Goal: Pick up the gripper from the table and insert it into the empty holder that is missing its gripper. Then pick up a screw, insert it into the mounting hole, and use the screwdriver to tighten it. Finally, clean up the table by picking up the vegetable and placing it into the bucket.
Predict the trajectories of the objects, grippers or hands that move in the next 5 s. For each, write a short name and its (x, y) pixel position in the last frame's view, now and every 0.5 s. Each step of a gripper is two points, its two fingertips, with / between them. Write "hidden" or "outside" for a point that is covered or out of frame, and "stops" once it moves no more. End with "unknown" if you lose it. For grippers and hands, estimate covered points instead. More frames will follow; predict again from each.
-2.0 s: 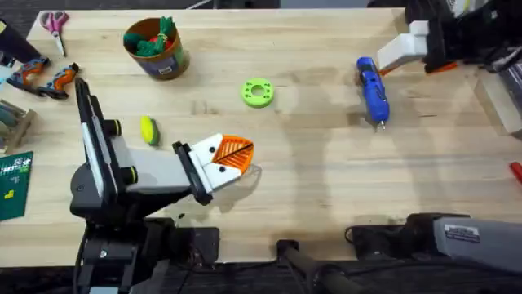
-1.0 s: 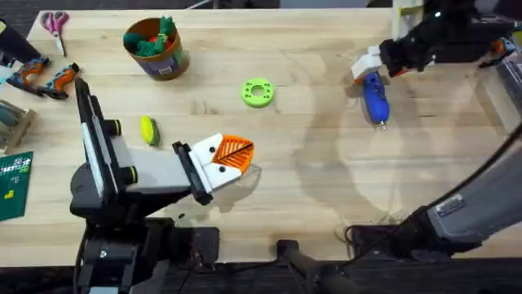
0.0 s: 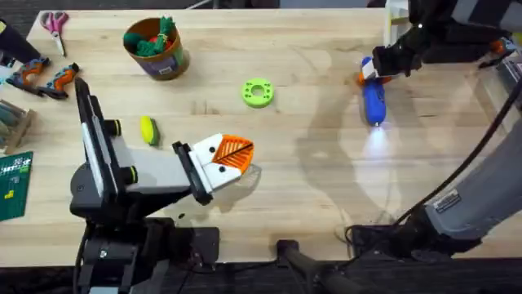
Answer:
blue electric screwdriver: (373, 91) (378, 100) (394, 63) (383, 73) (343, 76) (312, 80) (273, 64) (237, 59) (207, 61) (192, 68) (183, 72)
right gripper: (360, 82)/(379, 80) (363, 87)/(383, 87) (374, 44)/(391, 43) (365, 54)/(377, 51) (329, 55)/(340, 53) (296, 64)/(309, 56) (254, 45)/(268, 26) (217, 50)/(230, 23) (185, 64)/(198, 29) (170, 76)/(184, 34) (162, 79)/(175, 35)

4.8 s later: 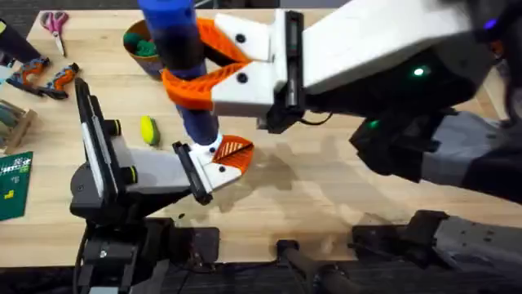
blue electric screwdriver: (184, 69) (181, 75) (184, 74) (186, 72) (188, 70) (188, 70) (188, 70) (188, 69) (188, 70) (188, 71) (183, 58)
right gripper: (162, 78)/(177, 33) (161, 82)/(172, 38) (163, 79)/(175, 38) (166, 77)/(177, 37) (169, 75)/(179, 37) (169, 75)/(180, 36) (169, 75)/(180, 36) (170, 74)/(180, 35) (169, 75)/(179, 37) (168, 77)/(178, 38) (151, 55)/(164, 18)

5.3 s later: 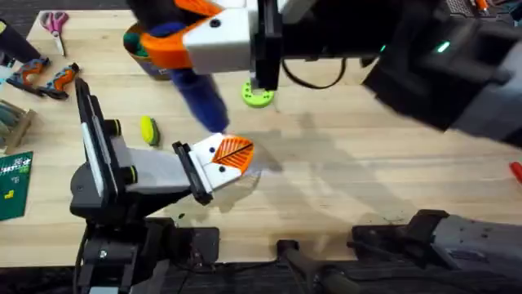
blue electric screwdriver: (179, 51) (279, 51) (312, 61) (328, 73) stops
left gripper: (252, 142)/(254, 145) (252, 142)/(254, 145) (252, 142)/(254, 145) (252, 142)/(254, 145) (252, 142)/(254, 146) (248, 135)/(258, 154) (230, 117)/(260, 154) (187, 120)/(233, 139) (152, 119)/(207, 115) (130, 117)/(179, 107) (131, 124)/(174, 111)
right gripper: (141, 42)/(155, 7) (257, 52)/(268, 24) (297, 69)/(300, 49) (306, 83)/(307, 66) (308, 94)/(306, 57) (305, 100)/(302, 47) (296, 103)/(301, 64) (327, 112)/(335, 90) (374, 110)/(382, 98) (379, 106)/(388, 93) (376, 105)/(385, 92)

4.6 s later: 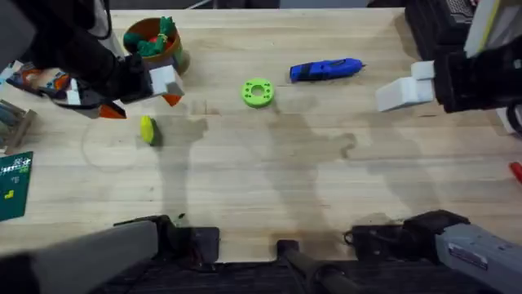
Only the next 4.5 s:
yellow and green toy corn: (149, 131) (149, 131) (149, 131) (153, 131) (154, 95) (146, 37) (144, 29) (148, 23) (151, 29) (162, 29)
left gripper: (126, 118)/(173, 106) (133, 126)/(174, 112) (134, 134)/(171, 118) (144, 129)/(160, 125) (146, 91)/(163, 88) (138, 31)/(156, 28) (136, 22)/(153, 20) (139, 13)/(156, 11) (129, 18)/(165, 15) (119, 22)/(162, 17)

